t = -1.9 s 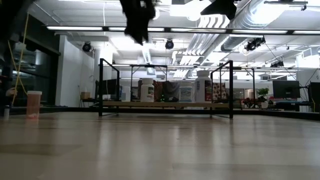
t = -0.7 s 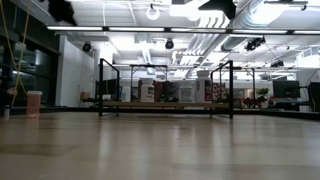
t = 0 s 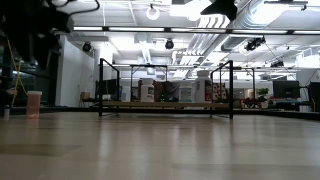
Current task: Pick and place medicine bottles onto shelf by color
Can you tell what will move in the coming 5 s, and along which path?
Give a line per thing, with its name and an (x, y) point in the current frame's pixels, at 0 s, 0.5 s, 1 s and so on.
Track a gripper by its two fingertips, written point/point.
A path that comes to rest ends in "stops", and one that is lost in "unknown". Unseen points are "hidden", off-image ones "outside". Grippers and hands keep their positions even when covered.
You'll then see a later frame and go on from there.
orange pill bottle with white cap: (34, 105) (34, 105) (34, 105) (34, 105) (34, 105) (34, 105) (34, 105) (34, 105) (34, 105) (48, 83) (96, 37)
robot's left gripper: (44, 70)/(28, 62) (39, 88)/(24, 84) (36, 99)/(20, 99) (35, 99)/(23, 100) (36, 100)/(26, 100) (36, 99)/(28, 101) (41, 100)/(34, 101) (40, 100)/(35, 101) (39, 100)/(36, 101) (50, 82)/(45, 81) (101, 24)/(96, 17)

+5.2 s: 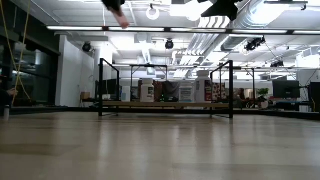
orange pill bottle with white cap: (119, 17) (133, 66) (128, 92) (132, 93) stops
robot's left gripper: (121, 17)/(118, 13) (133, 62)/(133, 62) (127, 87)/(129, 87) (130, 88)/(133, 88) (128, 88)/(131, 88) (129, 88)/(132, 88) (130, 88)/(133, 89) (131, 87)/(135, 88) (138, 76)/(143, 76) (148, 34)/(153, 30) outside

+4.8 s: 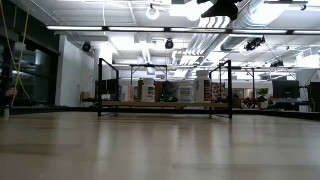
green supplement bottle: hidden hidden hidden hidden hidden hidden hidden hidden hidden (203, 29) (202, 55)
robot's right gripper: (198, 4)/(201, 17) outside/(198, 12) outside/(194, 2) outside outside outside outside outside outside (204, 21)/(208, 26) (205, 63)/(209, 65)

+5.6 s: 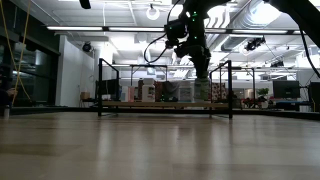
robot's right gripper: (202, 78)/(204, 78) (205, 83)/(206, 82) (207, 82)/(208, 81) (189, 61)/(193, 63) (185, 26)/(187, 41) outside/(204, 12) outside outside outside outside outside

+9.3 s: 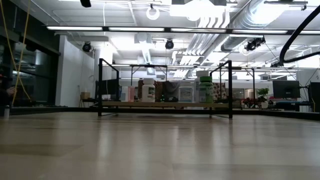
small white bottle with yellow label: hidden hidden hidden (277, 57) (187, 62) (188, 87) (190, 90) (192, 92) stops
robot's right gripper: outside outside outside (261, 48)/(270, 54) (184, 58)/(190, 61) (193, 86)/(198, 86) (195, 90)/(200, 89) (194, 90)/(200, 89) (193, 82)/(200, 82) (190, 43)/(194, 53) outside/(191, 3)

